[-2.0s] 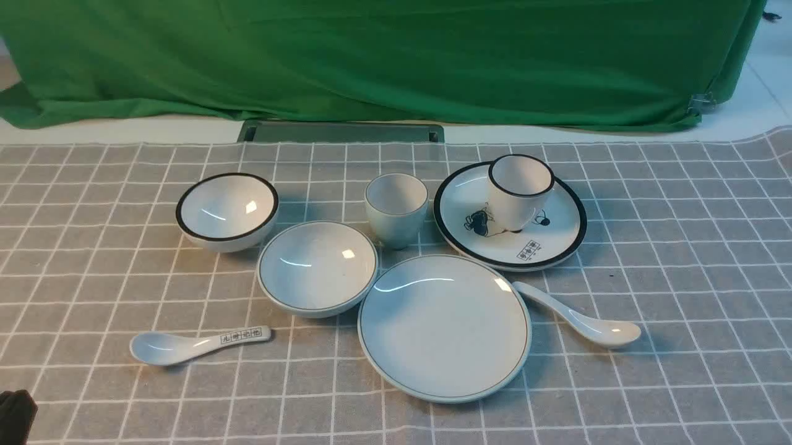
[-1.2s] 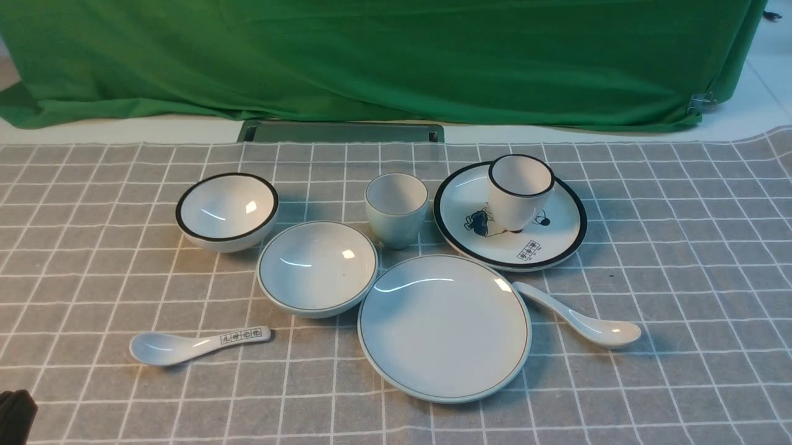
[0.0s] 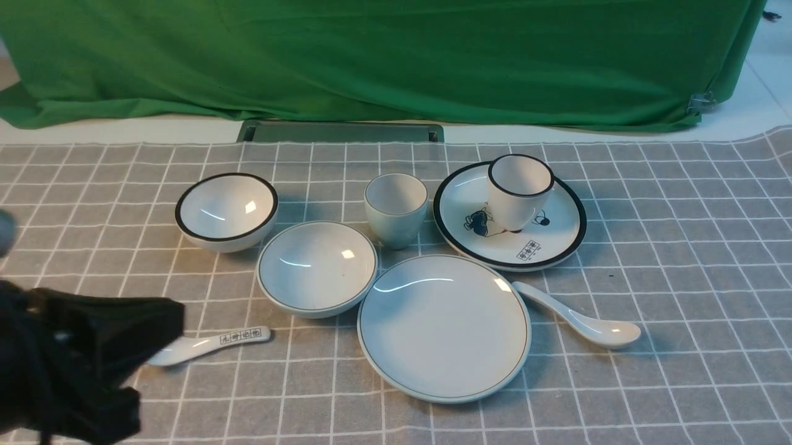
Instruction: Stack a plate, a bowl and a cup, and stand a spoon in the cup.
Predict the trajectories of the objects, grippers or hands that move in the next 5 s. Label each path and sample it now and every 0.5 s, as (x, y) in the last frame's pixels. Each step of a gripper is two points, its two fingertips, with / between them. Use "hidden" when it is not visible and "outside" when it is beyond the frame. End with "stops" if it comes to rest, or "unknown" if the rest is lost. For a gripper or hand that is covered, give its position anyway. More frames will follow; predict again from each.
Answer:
white bowl with thin green rim: (317, 269) (317, 269) (317, 269) (317, 269) (317, 269) (310, 274) (336, 283) (383, 295) (431, 308) (441, 311) (442, 313)
robot's left gripper: (167, 317)/(169, 318) (295, 326)/(296, 327) (288, 360)/(289, 361) (327, 288)/(330, 293) (314, 273)/(329, 313) (327, 299)/(329, 303) (451, 328)/(452, 331) (455, 349)/(456, 352) (451, 339)/(463, 376) (434, 226)/(440, 235) (400, 199)/(406, 229)

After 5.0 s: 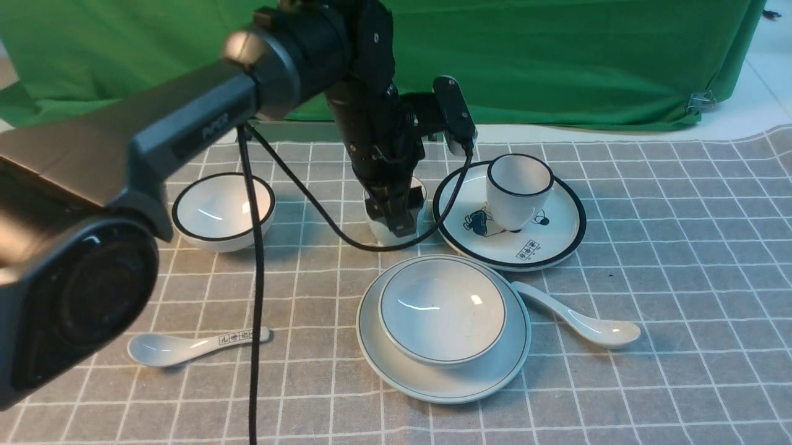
white cup with thin green rim: (396, 210) (392, 202) (410, 229) (440, 280) stops
plain white ceramic spoon: (580, 318) (580, 318) (580, 318) (580, 318) (580, 318) (580, 318) (580, 318) (580, 318) (580, 318) (581, 315) (579, 298)
robot's left gripper: (400, 199)/(406, 229) (401, 210)/(405, 231) (421, 213)/(422, 216) (445, 306)/(446, 309) (445, 311)/(446, 318) (441, 299)/(446, 328) (439, 264)/(447, 301) (370, 259)/(371, 260) (249, 255)/(250, 256) (249, 265)/(250, 267) (248, 285)/(249, 286)
robot's right gripper: outside outside outside outside outside outside (690, 387)/(718, 363) (588, 318)/(605, 298) (545, 306)/(560, 290) (532, 309)/(545, 292) (551, 311)/(558, 303)

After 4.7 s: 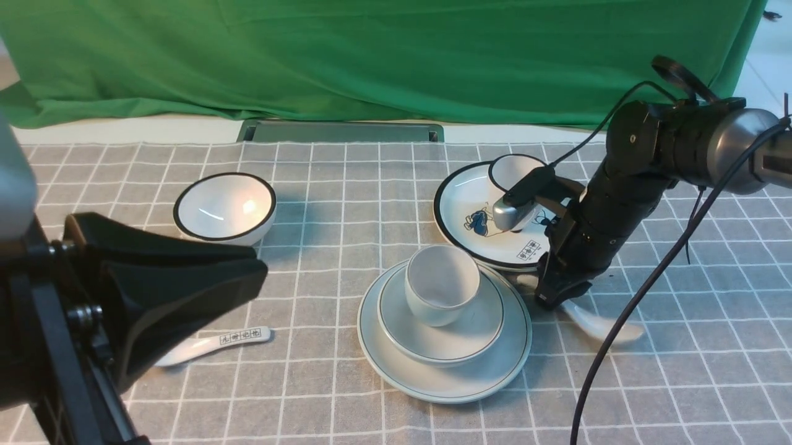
plain white ceramic spoon: (582, 313) (576, 285) (518, 248) (477, 324) (612, 380) (608, 316) (509, 240) (450, 237) (435, 234) (434, 239) (430, 249)
robot's left gripper: (249, 273)/(250, 275) (246, 299)/(247, 300) (242, 295)/(242, 297) (238, 302)/(239, 304) stops
robot's right gripper: (541, 306)/(548, 296) (576, 282)/(585, 274) (488, 204)/(504, 194) (417, 253)/(430, 236) (564, 385)/(574, 369) (545, 230)/(561, 221) (504, 188)/(520, 177) (427, 200)/(441, 191) (420, 197)/(433, 189) (416, 205)/(429, 198) (413, 207)/(432, 196)

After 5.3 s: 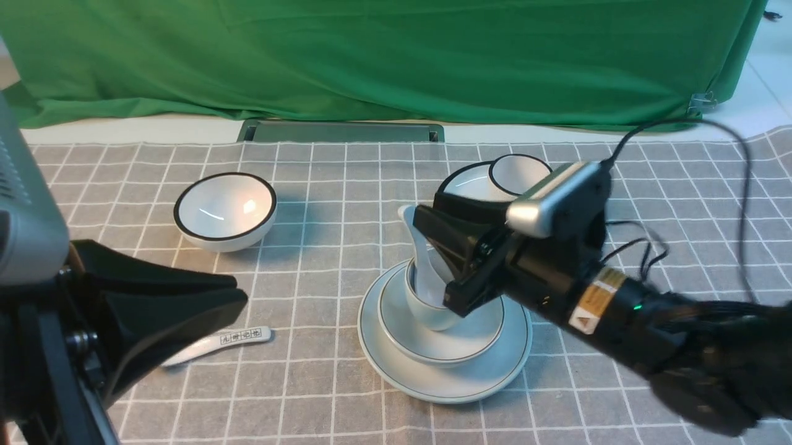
robot's left gripper: (230, 297)/(231, 299) (207, 316)/(208, 317) (209, 388)/(211, 389) (213, 414)/(214, 416) (213, 415)/(214, 416) (213, 415)/(214, 417) (213, 415)/(214, 417) (135, 346)/(136, 347) outside stops
robot's right gripper: (420, 210)/(439, 197) (594, 253)/(619, 240) (682, 330)/(708, 319) outside outside outside outside outside outside outside outside

